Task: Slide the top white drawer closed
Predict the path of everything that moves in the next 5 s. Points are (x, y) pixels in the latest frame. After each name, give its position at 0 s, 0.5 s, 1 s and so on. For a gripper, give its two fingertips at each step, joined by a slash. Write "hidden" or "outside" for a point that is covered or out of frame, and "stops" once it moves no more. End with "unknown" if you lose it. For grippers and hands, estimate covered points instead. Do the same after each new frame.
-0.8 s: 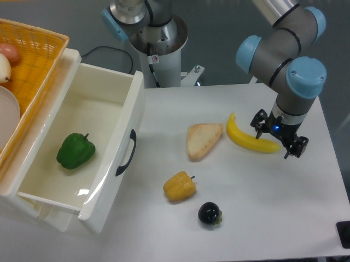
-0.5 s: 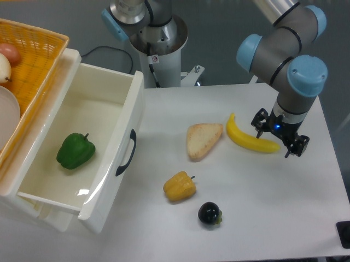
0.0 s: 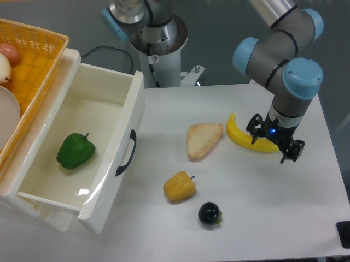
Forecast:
white drawer with black handle: (84, 144) (84, 144) (84, 144) (84, 144) (84, 144) (84, 144) (84, 144) (84, 144) (82, 144) (79, 144) (77, 144)
gripper: (280, 160)/(254, 142) (274, 166)/(245, 151) (237, 176)/(215, 165) (190, 182)/(179, 177) (157, 175)/(153, 172) (149, 168)/(146, 166) (143, 161)/(140, 159) (139, 159)/(136, 157) (136, 157)/(133, 155) (134, 153)/(131, 152) (130, 149)/(127, 147)

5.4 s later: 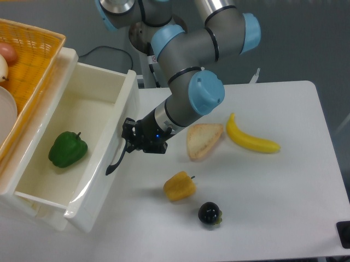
white drawer with black handle: (76, 143) (76, 143) (74, 142) (71, 140) (68, 139) (61, 137) (54, 136) (48, 135) (42, 134) (38, 133) (35, 133)
green bell pepper: (68, 149) (68, 149) (65, 148) (62, 147) (59, 146) (51, 144) (44, 143) (37, 141) (32, 140) hidden hidden
gripper: (130, 149)/(126, 147) (132, 151)/(128, 149) (130, 148)/(127, 146) (126, 143)/(123, 141) (122, 142)/(118, 140) (114, 139)/(110, 137) (104, 138)/(101, 135) (96, 133)/(92, 131) (87, 131)/(84, 128) (80, 129)/(76, 126) (72, 127)/(69, 124)

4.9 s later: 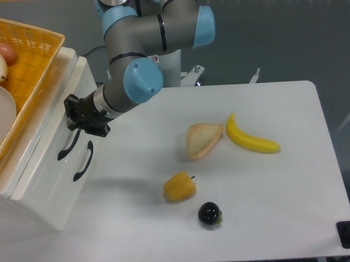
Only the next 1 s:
gripper: (74, 128)/(71, 125) (73, 128)/(68, 124) (157, 150)/(128, 132)

